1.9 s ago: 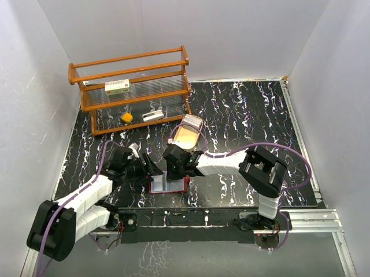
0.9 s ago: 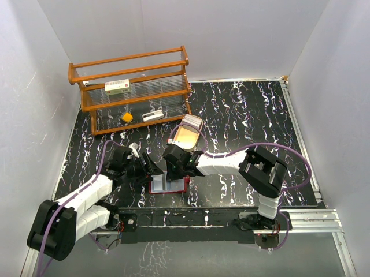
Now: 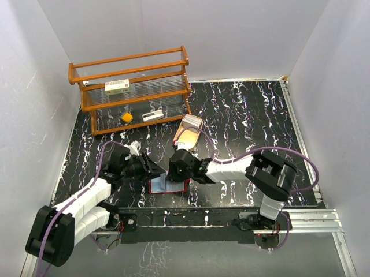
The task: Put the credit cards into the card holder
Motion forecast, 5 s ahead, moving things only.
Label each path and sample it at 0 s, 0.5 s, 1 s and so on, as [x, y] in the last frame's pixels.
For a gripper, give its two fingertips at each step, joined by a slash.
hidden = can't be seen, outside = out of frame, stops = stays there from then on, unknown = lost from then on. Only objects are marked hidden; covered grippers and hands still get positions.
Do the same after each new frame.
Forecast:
robot's left gripper: [161, 174]/[164, 171] [162, 173]/[164, 171] [162, 174]/[163, 173] [162, 174]/[163, 172] [162, 174]/[163, 173] [162, 174]/[163, 173] [162, 174]/[163, 173] [162, 174]/[163, 173] [162, 173]/[164, 172] [165, 173]/[167, 171] [169, 174]/[172, 172]
robot's right gripper: [167, 178]/[170, 178] [169, 178]/[174, 177] [167, 178]/[174, 177] [163, 182]/[171, 181] [162, 182]/[171, 180] [162, 182]/[170, 181] [164, 182]/[171, 180] [168, 181]/[173, 180] [172, 179]/[177, 178] [183, 162]/[188, 161] [192, 152]/[199, 151]

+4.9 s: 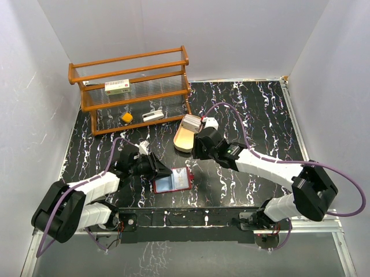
robot's left gripper: [169, 174]/[172, 172] [169, 175]/[171, 173] [169, 176]/[175, 172] [165, 178]/[171, 174] [153, 176]/[165, 170] [149, 172]/[165, 167] [148, 172]/[164, 167] [148, 172]/[164, 167] [148, 173]/[164, 167] [149, 175]/[164, 170] [150, 179]/[165, 173]
robot's right gripper: [192, 152]/[199, 151] [189, 153]/[197, 152] [187, 154]/[195, 153] [185, 154]/[194, 153] [189, 132]/[200, 128] [189, 126]/[200, 118] [190, 126]/[199, 118] [193, 126]/[200, 120] stops

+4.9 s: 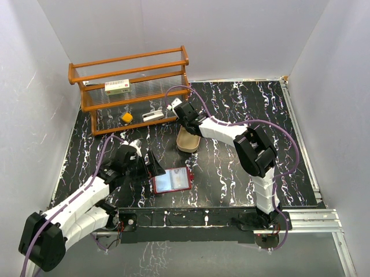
grey credit card: hidden hidden hidden [184, 137] [178, 158] [176, 175] [177, 177] [175, 177] stops
robot's left gripper: [150, 177]/[165, 172] [150, 179]/[164, 174] [152, 180]/[163, 175] [157, 178]/[158, 178] [156, 182]/[157, 182] stops
robot's right gripper: [195, 125]/[199, 120] [195, 123]/[198, 120] [193, 121]/[194, 120] [189, 131]/[190, 131] [180, 160]/[181, 160] [176, 178]/[177, 178] [178, 178]/[179, 178] [178, 178]/[179, 178] [174, 176]/[176, 176] [172, 178]/[177, 179] [172, 176]/[180, 176]

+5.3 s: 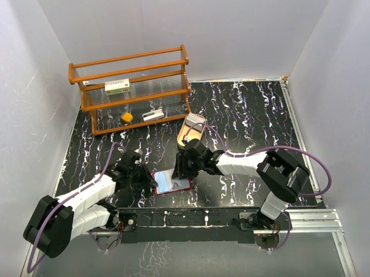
grey credit card: [173, 179] [168, 180] stops
robot's left gripper: [156, 184]/[157, 184] [157, 184]/[157, 184] [156, 184]/[157, 184] [157, 184]/[157, 184] [157, 184]/[157, 184] [154, 183]/[155, 182] [153, 180]/[153, 179] [154, 178]/[155, 178] [155, 178]/[155, 177] [155, 177]/[155, 177] [154, 177]/[157, 175]
robot's right gripper: [173, 177]/[179, 177] [167, 181]/[173, 180] [167, 177]/[175, 176] [164, 175]/[172, 174] [161, 175]/[169, 174] [163, 175]/[171, 174] [163, 174]/[172, 173] [162, 174]/[169, 172] [168, 174]/[169, 174] [170, 174]/[171, 174] [169, 173]/[174, 172]

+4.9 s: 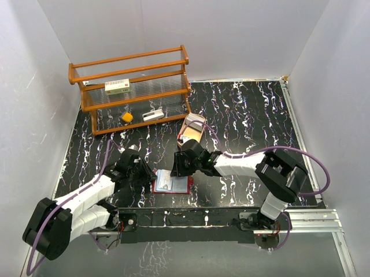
robot's left gripper: [153, 178]/[156, 176] [155, 178]/[158, 176] [154, 175]/[156, 174] [156, 180]/[159, 178] [157, 179]/[160, 178] [157, 180]/[160, 178] [157, 181]/[160, 178] [152, 175]/[158, 170] [142, 162]/[159, 156] [138, 158]/[155, 158] [138, 158]/[155, 159]
robot's right gripper: [171, 174]/[175, 174] [169, 172]/[175, 172] [170, 171]/[176, 171] [167, 173]/[173, 173] [165, 174]/[171, 174] [166, 175]/[173, 175] [164, 178]/[171, 179] [168, 172]/[176, 170] [185, 129]/[194, 125] [191, 124]/[198, 117] [194, 124]/[200, 116]

